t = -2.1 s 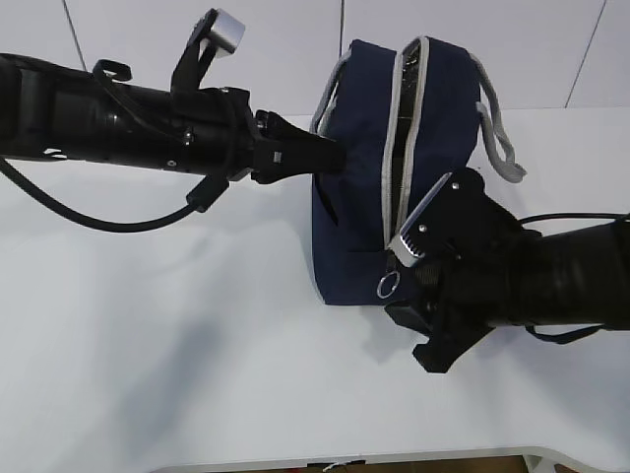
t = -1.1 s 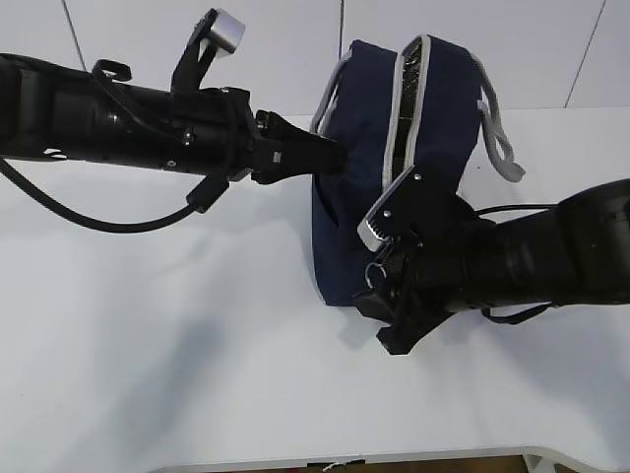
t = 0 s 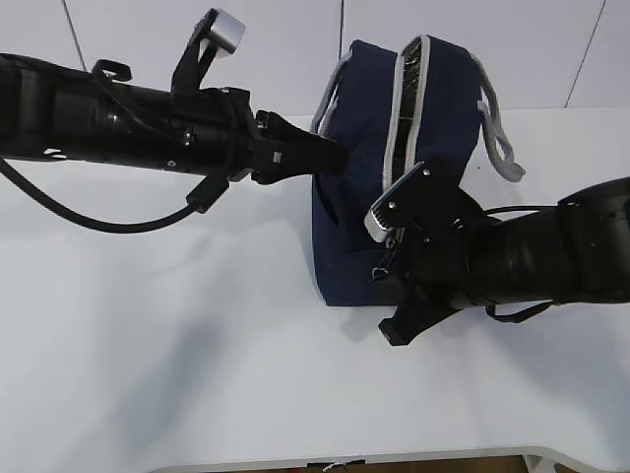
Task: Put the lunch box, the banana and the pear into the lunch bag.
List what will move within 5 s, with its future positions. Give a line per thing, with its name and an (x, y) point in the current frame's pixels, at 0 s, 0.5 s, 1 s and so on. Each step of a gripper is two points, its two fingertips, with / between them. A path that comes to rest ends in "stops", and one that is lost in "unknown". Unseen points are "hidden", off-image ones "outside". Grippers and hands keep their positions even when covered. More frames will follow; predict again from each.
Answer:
robot's right gripper: (376, 293)/(380, 287) (379, 290)/(381, 289) (384, 263)/(385, 262) (398, 246)/(399, 245) (402, 236)/(404, 235) (406, 215)/(408, 214) (413, 189)/(414, 189) (404, 186)/(406, 185) (402, 141)/(404, 141) (415, 88)/(417, 88) (400, 62)/(401, 62)

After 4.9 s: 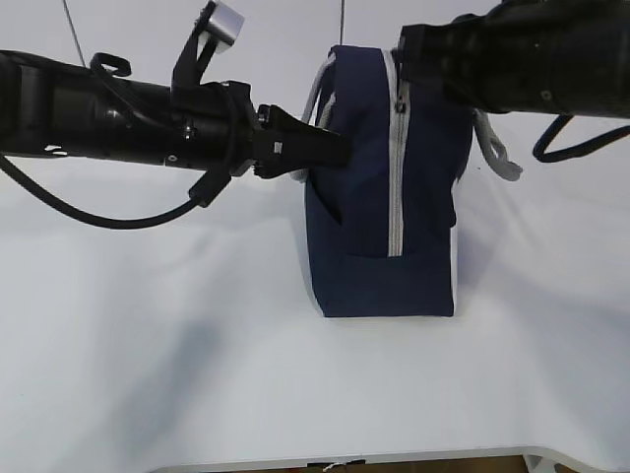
navy and white lunch bag: (386, 178) (384, 179) (382, 177) (383, 179) (385, 181) (379, 183) (367, 191) (362, 198) (358, 204) (354, 204) (352, 202)
robot's left gripper: (345, 153)/(346, 154) (345, 155)/(345, 155) (344, 154)/(345, 154) (344, 160)/(344, 161) (343, 164)/(344, 164) (322, 160)/(322, 160) (283, 146)/(284, 146) (272, 134)/(272, 134) (260, 120)/(260, 120) stops
robot's right gripper: (407, 68)/(408, 68) (401, 36)/(402, 37) (392, 3)/(394, 3) (402, 9)/(404, 9) (403, 31)/(405, 31) (407, 27)/(409, 27) (427, 62)/(429, 61) (452, 144)/(453, 143) (478, 201)/(479, 200) (478, 110)/(480, 111) (473, 99)/(475, 101)

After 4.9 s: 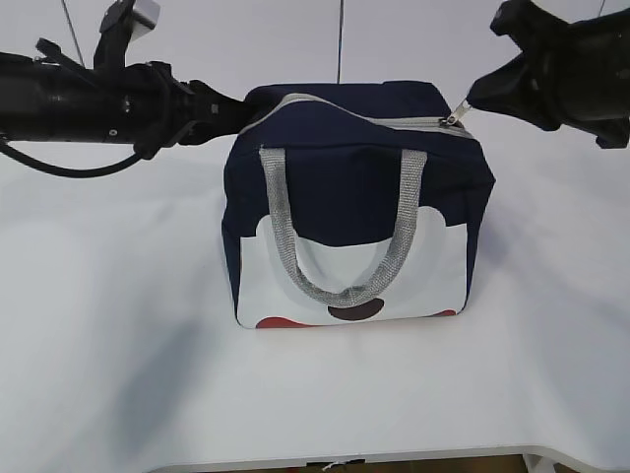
navy and white lunch bag: (352, 202) (351, 202) (352, 199) (352, 201) (352, 203) (349, 202) (347, 202) (343, 199) (336, 196) stops
robot's left gripper: (255, 118)/(256, 118) (254, 120)/(255, 120) (254, 120)/(254, 120) (253, 121)/(253, 121) (253, 121)/(253, 121) (250, 122)/(250, 121) (249, 122)/(250, 122) (248, 122)/(248, 122) (245, 122)/(245, 122) (247, 125)/(247, 125) (251, 137)/(252, 137)
robot's right gripper: (474, 96)/(476, 97) (472, 106)/(473, 107) (498, 103)/(499, 105) (506, 126)/(507, 128) (511, 161)/(512, 163) (490, 191)/(491, 192) (469, 213)/(470, 215) (446, 191)/(460, 212) (421, 184)/(443, 215) (467, 196)/(491, 209) (498, 155)/(519, 155)

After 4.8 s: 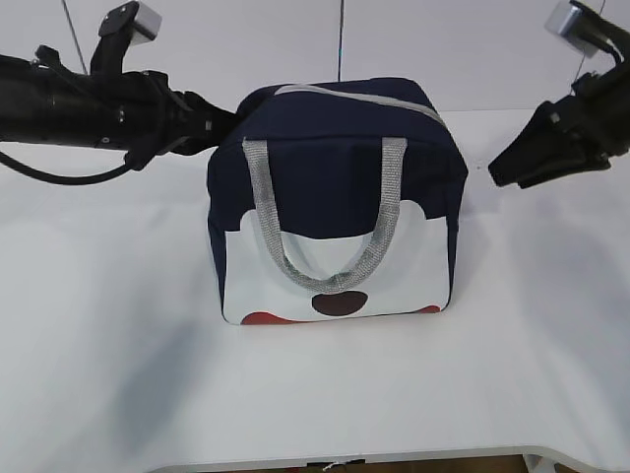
robot's left gripper: (251, 135)/(251, 135) (246, 147)/(253, 150) (167, 126)/(178, 137) (105, 138)/(110, 160) (23, 103)/(34, 127) outside outside outside outside outside outside
robot's right gripper: (494, 178)/(515, 180) (511, 150)/(532, 147) (517, 139)/(539, 136) (527, 118)/(550, 116) (549, 77)/(573, 74) (560, 67)/(585, 53) (574, 52)/(597, 25) (628, 3)/outside outside outside outside

